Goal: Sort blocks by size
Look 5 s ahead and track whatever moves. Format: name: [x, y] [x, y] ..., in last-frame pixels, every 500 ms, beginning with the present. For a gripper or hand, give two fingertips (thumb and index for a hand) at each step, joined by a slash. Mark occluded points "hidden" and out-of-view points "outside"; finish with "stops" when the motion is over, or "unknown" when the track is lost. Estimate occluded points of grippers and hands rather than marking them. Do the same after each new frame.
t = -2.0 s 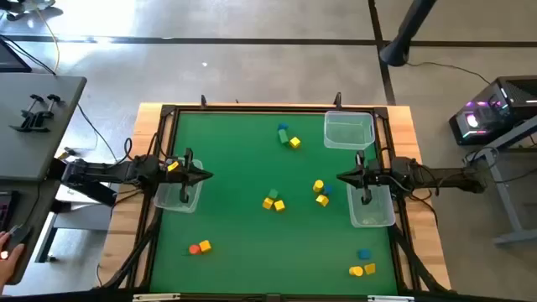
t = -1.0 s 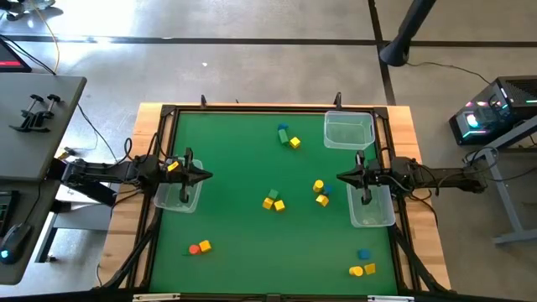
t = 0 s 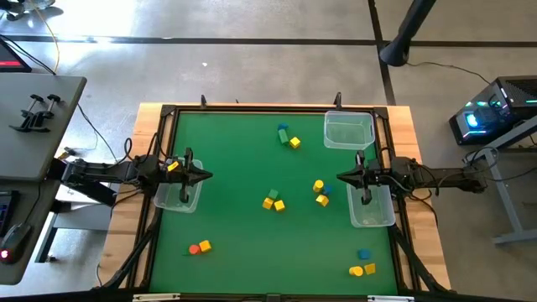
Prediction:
robot's right gripper: [337, 177]/[337, 177] [337, 177]/[337, 177] [342, 171]/[342, 171] [361, 197]/[361, 197] [393, 236]/[393, 236] [326, 228]/[325, 225] [337, 258]/[340, 246] [355, 278]/[362, 267] [355, 275]/[363, 264] stops

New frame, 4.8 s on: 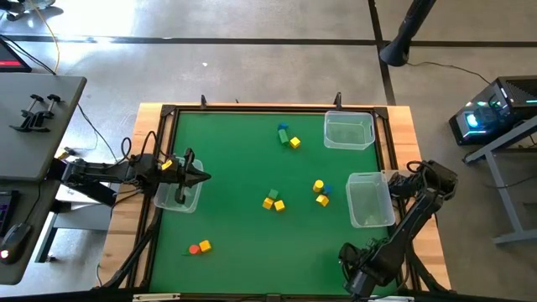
robot's left gripper: [211, 177]/[211, 177] [211, 177]/[211, 177] [211, 177]/[211, 177] [211, 177]/[211, 177] [211, 177]/[211, 177] [211, 175]/[211, 175] [202, 171]/[202, 171] [227, 175]/[227, 175] [246, 196]/[246, 196] [217, 233]/[218, 237] [207, 234]/[213, 250]
robot's right gripper: [357, 273]/[361, 266] [346, 265]/[350, 259] [348, 205]/[354, 200] [365, 190]/[371, 185] [359, 192]/[365, 187] [357, 188]/[368, 180] [322, 195]/[328, 183] [297, 216]/[300, 201] [278, 209]/[282, 195] [277, 208]/[280, 194] [275, 214]/[276, 200]

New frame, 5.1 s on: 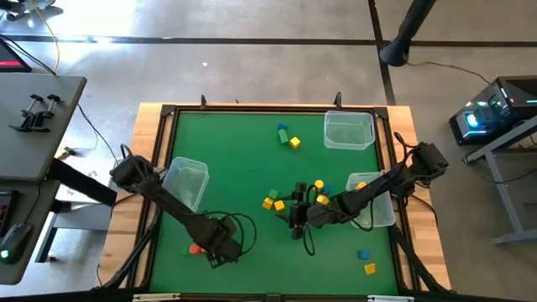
robot's left gripper: [205, 232]/[212, 248] [200, 236]/[205, 249] [204, 239]/[206, 244] [212, 180]/[214, 186] [175, 174]/[178, 179] [179, 172]/[183, 176] [177, 172]/[184, 179] [185, 160]/[192, 168] [241, 174]/[245, 182] [251, 182]/[253, 191] [250, 180]/[253, 189]
robot's right gripper: [275, 215]/[277, 200] [276, 218]/[278, 204] [276, 218]/[278, 204] [276, 219]/[278, 204] [276, 220]/[278, 206] [276, 220]/[278, 206] [277, 220]/[278, 206] [277, 216]/[279, 202] [292, 188]/[297, 175] [287, 162]/[294, 153] [278, 127]/[287, 121]

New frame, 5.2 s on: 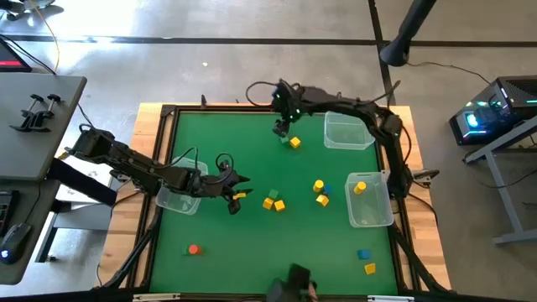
hand on the right: [304, 299]/[310, 285] [293, 285]/[290, 267] [286, 285]/[282, 268] [287, 286]/[284, 269] [310, 290]/[307, 272] [348, 295]/[344, 278] [375, 300]/[375, 287] [386, 300]/[391, 295] [386, 300]/[392, 295] [385, 300]/[390, 292] [383, 300]/[388, 290]
robot's right gripper: [279, 126]/[284, 116] [290, 125]/[283, 117] [288, 129]/[280, 122] [287, 132]/[281, 127] [295, 126]/[292, 121] [315, 102]/[314, 96] [325, 104]/[325, 97] [337, 120]/[336, 114] [336, 130]/[335, 124] [337, 135]/[336, 130] [335, 135]/[335, 125]

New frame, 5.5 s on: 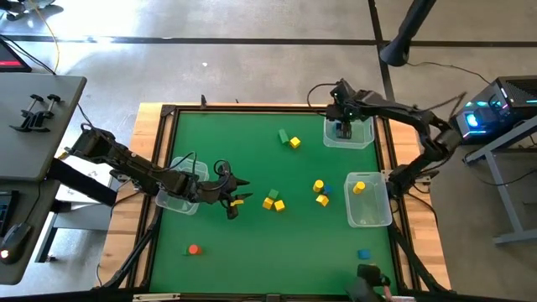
robot's right gripper: [338, 124]/[340, 113] [325, 134]/[327, 122] [304, 159]/[306, 148] [298, 179]/[302, 171] [319, 185]/[322, 176] [328, 192]/[333, 181] [326, 193]/[330, 182] [326, 190]/[328, 184] [350, 190]/[353, 184] [366, 200]/[371, 195] [363, 191]/[368, 187]

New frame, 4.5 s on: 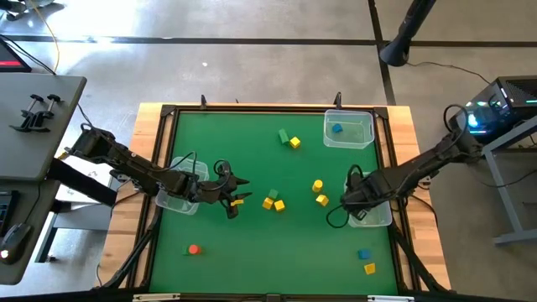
robot's right gripper: [366, 200]/[371, 195] [363, 191]/[368, 187] [360, 190]/[367, 184] [359, 186]/[368, 179] [344, 176]/[353, 168] [346, 184]/[354, 177] [355, 176]/[355, 176] [353, 181]/[353, 181] [350, 191]/[350, 191] [332, 212]/[332, 212] [317, 224]/[317, 224]

